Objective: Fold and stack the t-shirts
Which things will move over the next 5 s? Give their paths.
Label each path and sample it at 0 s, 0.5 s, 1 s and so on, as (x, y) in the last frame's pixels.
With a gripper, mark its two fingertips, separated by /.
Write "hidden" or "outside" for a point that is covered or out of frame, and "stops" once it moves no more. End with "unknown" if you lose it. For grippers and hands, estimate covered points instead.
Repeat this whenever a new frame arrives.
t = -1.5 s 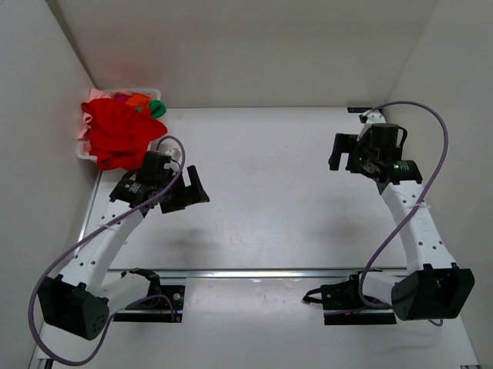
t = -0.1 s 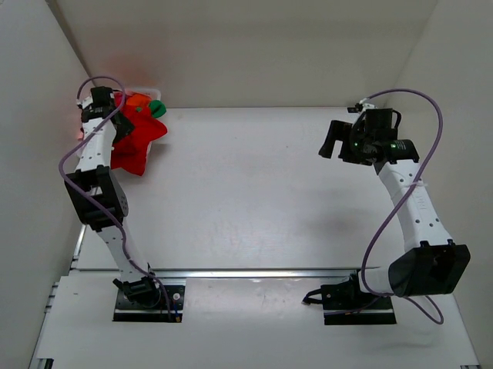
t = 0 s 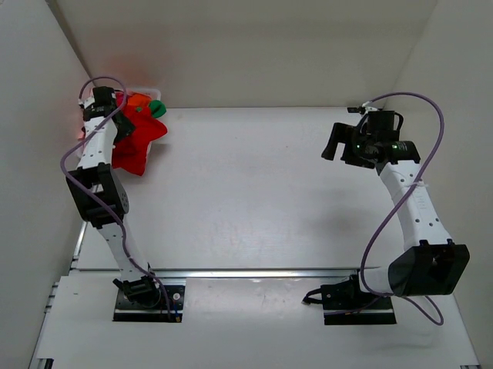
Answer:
red t-shirt: (131, 136) (174, 149) (216, 163) (254, 182) (249, 196) (248, 198) (248, 198) (247, 197) (246, 197) stops
robot's left gripper: (107, 149)/(126, 134) (121, 113)/(121, 113) (250, 107)/(250, 107) (199, 144)/(200, 142) (214, 166)/(216, 164) (268, 175)/(281, 171) (253, 190)/(267, 182) (244, 190)/(258, 182) (267, 185)/(281, 173) (274, 191)/(283, 178) (274, 192)/(282, 178)
robot's right gripper: (323, 155)/(348, 160) (340, 158)/(340, 158) (339, 156)/(340, 156) (341, 163)/(342, 163) (320, 185)/(327, 186) (318, 196)/(332, 200) (304, 195)/(319, 198) (305, 195)/(305, 195) (290, 181)/(290, 181) (280, 187)/(280, 187) (277, 190)/(277, 190)

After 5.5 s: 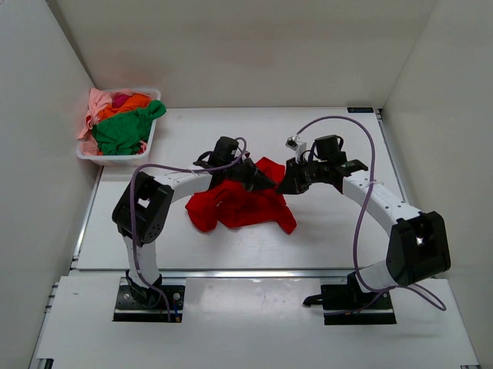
red t-shirt: (243, 198) (243, 194) (233, 174) (221, 137) (221, 130) (195, 162) (194, 166) (194, 168) (194, 170) (195, 169) (209, 151)
robot's left gripper: (279, 186)/(279, 186) (243, 144)/(243, 144) (216, 109)/(216, 109) (161, 46)/(161, 46) (155, 47)/(155, 47) (173, 98)/(173, 98) (163, 104)/(163, 104) (164, 112)/(164, 112) (173, 126)/(173, 126) (176, 129)/(176, 129) (152, 75)/(152, 75)
robot's right gripper: (275, 192)/(275, 192) (284, 208)/(297, 206) (287, 220)/(289, 220) (316, 145)/(316, 145) (304, 194)/(323, 193) (272, 165)/(284, 167) (219, 187)/(222, 186) (206, 218)/(211, 216) (205, 213)/(211, 213) (204, 209)/(204, 209) (279, 119)/(279, 119)

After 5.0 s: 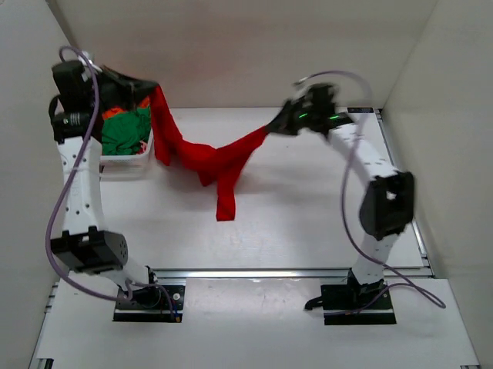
red t-shirt: (206, 154) (242, 110) (228, 143) (234, 179) (255, 127) (250, 117) (252, 186) (260, 217) (260, 212) stops
robot's left gripper: (156, 84)/(156, 84) (138, 48)/(138, 48) (126, 61)/(126, 61) (152, 62)/(152, 62) (152, 37)/(152, 37) (171, 106)/(171, 106) (190, 231)/(190, 231) (196, 237)/(196, 237) (198, 197)/(198, 197) (196, 190)/(196, 190) (188, 191)/(188, 191)
robot's right gripper: (264, 131)/(264, 131) (344, 80)/(344, 80) (360, 117)/(360, 117) (342, 112)/(342, 112) (336, 57)/(336, 57) (347, 126)/(347, 126) (337, 222)/(337, 222) (334, 252)/(334, 252) (339, 250)/(339, 250) (343, 251)/(343, 251) (342, 248)/(342, 248)

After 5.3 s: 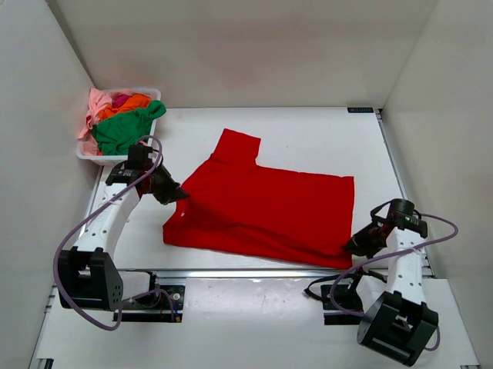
red t-shirt: (261, 209) (261, 209) (261, 209) (261, 208) (261, 208) (261, 208) (261, 208) (260, 206) (253, 197) (250, 193) (250, 193)
robot's left gripper: (187, 195)/(187, 195) (187, 197)/(187, 197) (187, 188)/(187, 188) (182, 176)/(190, 166) (166, 230)/(179, 221) (167, 222)/(179, 213) (204, 175)/(215, 169) (206, 177)/(216, 171) (195, 176)/(203, 170) (197, 134)/(207, 126) (197, 125)/(206, 117)
robot's right gripper: (343, 248)/(343, 248) (349, 243)/(349, 243) (343, 241)/(344, 242) (351, 223)/(353, 234) (350, 235)/(361, 248) (345, 238)/(356, 246) (333, 202)/(343, 207) (322, 192)/(333, 195) (308, 172)/(319, 174) (313, 152)/(324, 155) (316, 145)/(327, 148)

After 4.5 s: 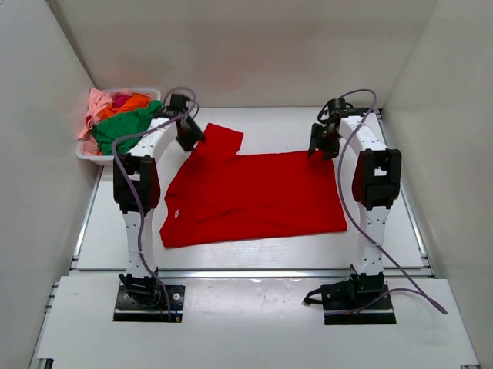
red t-shirt: (250, 193) (250, 193) (250, 193) (250, 193) (250, 193) (250, 193) (250, 194) (251, 196) (253, 201) (253, 207) (253, 211)
robot's left gripper: (195, 148)/(205, 141) (198, 120)/(207, 111) (201, 127)/(211, 120) (211, 130)/(219, 127) (215, 131)/(215, 131) (215, 132)/(215, 132) (213, 129)/(213, 129) (199, 129)/(199, 129) (201, 162)/(201, 162) (192, 188)/(192, 188) (191, 200)/(191, 200)
robot's right gripper: (310, 156)/(321, 158) (317, 145)/(328, 148) (316, 145)/(328, 148) (318, 147)/(329, 151) (323, 140)/(335, 146) (320, 148)/(330, 151) (324, 151)/(324, 151) (329, 156)/(329, 156) (329, 160)/(329, 160) (336, 173)/(336, 173) (336, 181)/(336, 181)

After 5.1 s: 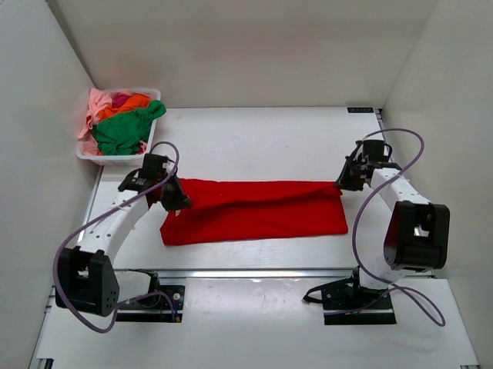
robot's left gripper: (191, 204)/(191, 204) (195, 220)/(195, 220) (193, 228)/(193, 228) (183, 230)/(196, 224) (197, 220)/(209, 214) (206, 206)/(213, 204) (189, 198)/(198, 189) (175, 181)/(181, 169) (178, 176)/(183, 165) (180, 180)/(184, 169) (182, 186)/(186, 175)
robot's right gripper: (336, 185)/(336, 185) (336, 192)/(336, 192) (337, 195)/(340, 196) (338, 189)/(345, 192) (318, 193)/(325, 194) (315, 205)/(320, 206) (246, 173)/(251, 171) (213, 188)/(216, 185) (200, 205)/(203, 201) (204, 208)/(207, 205) (212, 203)/(212, 203)

